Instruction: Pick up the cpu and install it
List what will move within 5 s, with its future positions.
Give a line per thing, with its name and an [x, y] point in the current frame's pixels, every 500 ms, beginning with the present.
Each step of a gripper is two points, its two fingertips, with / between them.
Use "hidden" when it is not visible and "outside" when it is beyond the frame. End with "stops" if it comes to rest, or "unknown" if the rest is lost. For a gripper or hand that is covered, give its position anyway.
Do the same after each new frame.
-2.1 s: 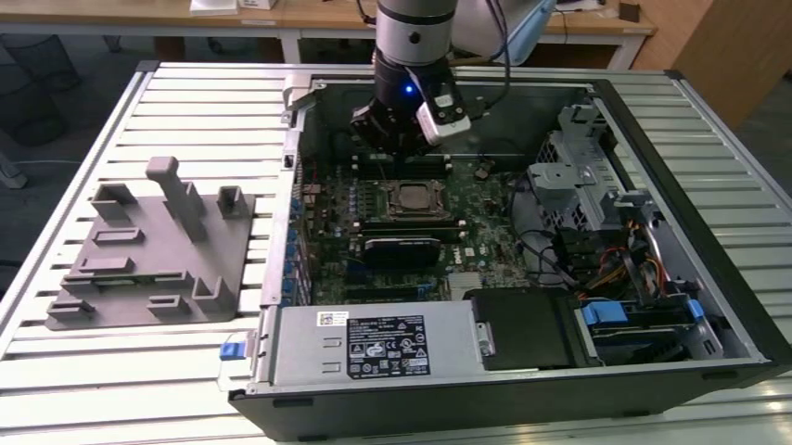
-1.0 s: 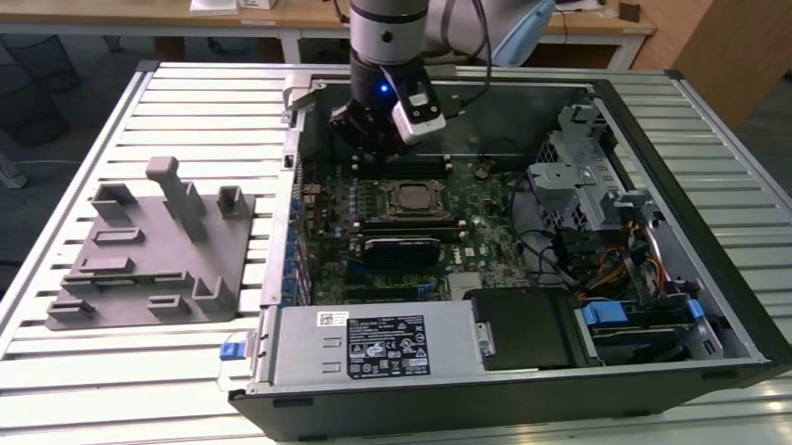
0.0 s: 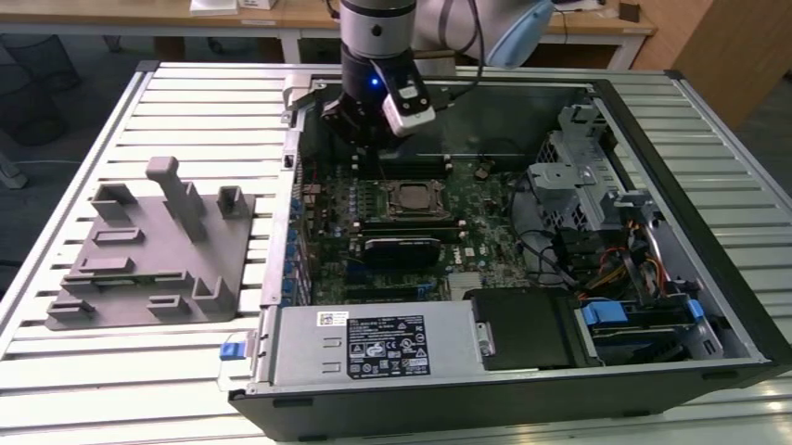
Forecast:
metal CPU socket lever: [379, 167] [379, 167] [379, 167] [379, 167] [380, 167] [383, 166] [388, 167] [394, 168] [399, 170] [405, 171] [408, 172]
gripper: [371, 180]/[371, 180] [369, 177]/[368, 177] [366, 174]/[366, 174] [366, 171]/[366, 171] [369, 171]/[368, 171] [376, 170]/[375, 170] [382, 170]/[382, 170] [383, 171]/[382, 171] [384, 171]/[384, 171] stops

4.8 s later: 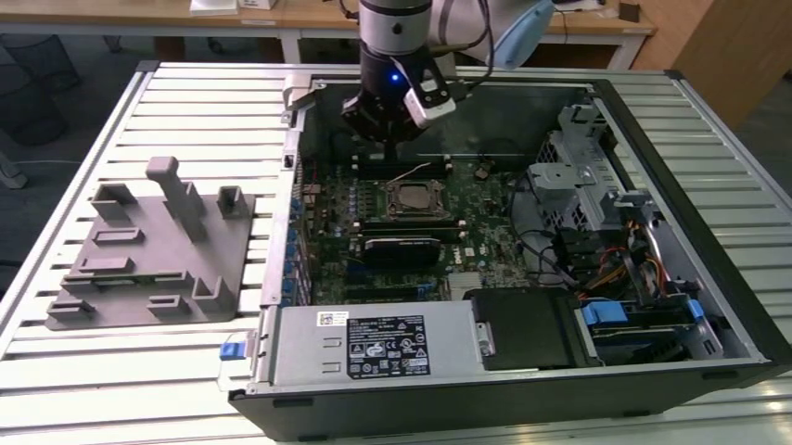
gripper: [388, 172]/[388, 172] [392, 175]/[392, 175] [393, 176]/[393, 176] [394, 177]/[393, 177] [397, 177]/[397, 177] [400, 179]/[400, 179] [401, 180]/[401, 180] [405, 179]/[405, 179] [408, 180]/[407, 180] stops

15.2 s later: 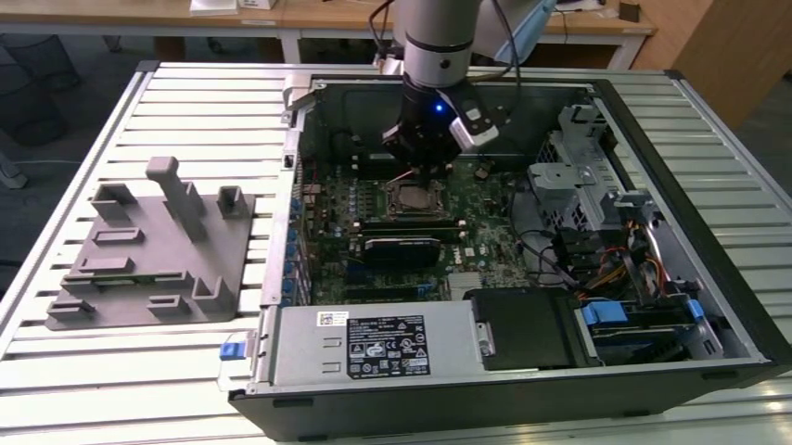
gripper: [422, 194]/[421, 194] [422, 197]/[422, 197] [421, 196]/[421, 196] [420, 195]/[419, 195] [416, 195]/[415, 195] [414, 194]/[414, 194] [414, 190]/[413, 190] [409, 188]/[409, 188] [408, 186]/[408, 186] stops

